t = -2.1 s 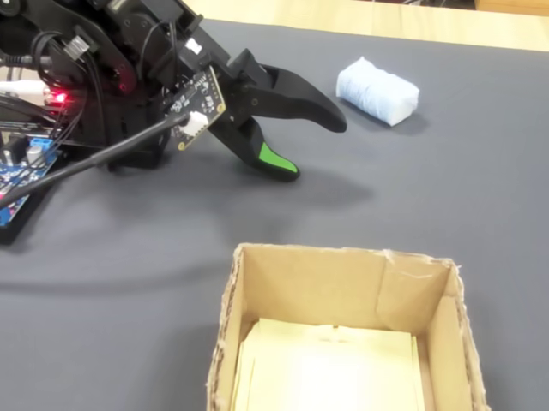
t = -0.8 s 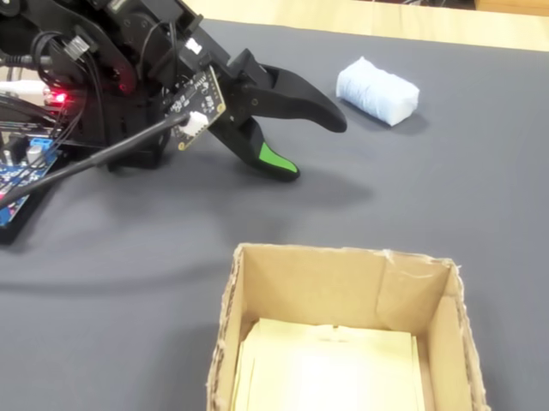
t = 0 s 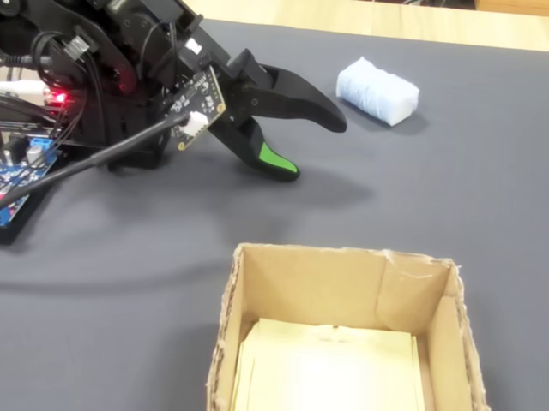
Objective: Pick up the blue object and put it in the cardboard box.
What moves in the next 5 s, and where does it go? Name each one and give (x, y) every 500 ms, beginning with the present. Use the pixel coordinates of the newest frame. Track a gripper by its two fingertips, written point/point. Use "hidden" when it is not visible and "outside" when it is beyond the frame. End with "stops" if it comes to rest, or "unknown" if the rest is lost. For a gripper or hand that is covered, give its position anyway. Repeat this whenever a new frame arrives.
light blue yarn-wrapped roll: (377, 92) (377, 92) (377, 92) (377, 92) (377, 92) (377, 92) (377, 92) (377, 92) (379, 91) (382, 92) (379, 71)
black robot gripper: (343, 128)/(297, 176) (343, 128)/(297, 176) (343, 128)/(297, 176) (343, 128)/(297, 176) (344, 114)/(299, 165) (336, 83)/(301, 140) (345, 41)/(316, 102) (373, 0)/(340, 60) (397, 54)/(354, 94) (394, 89)/(361, 112) (396, 52)/(362, 92)

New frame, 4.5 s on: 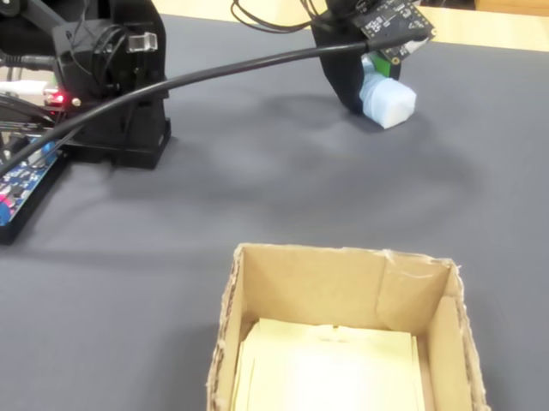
light blue yarn-wrapped roll: (382, 92) (379, 71) (372, 77) (360, 127) (347, 177) (339, 314) (342, 373) (360, 365) (360, 372) stops
black robot gripper: (394, 89)/(361, 112) (396, 52)/(362, 92) (391, 54)/(358, 96) (377, 117)/(347, 138) (362, 180)/(336, 180) (355, 294)/(332, 272) (386, 280)/(354, 273) (436, 198)/(394, 234) (420, 108)/(381, 159) (383, 81)/(344, 137) (349, 120)/(306, 165)

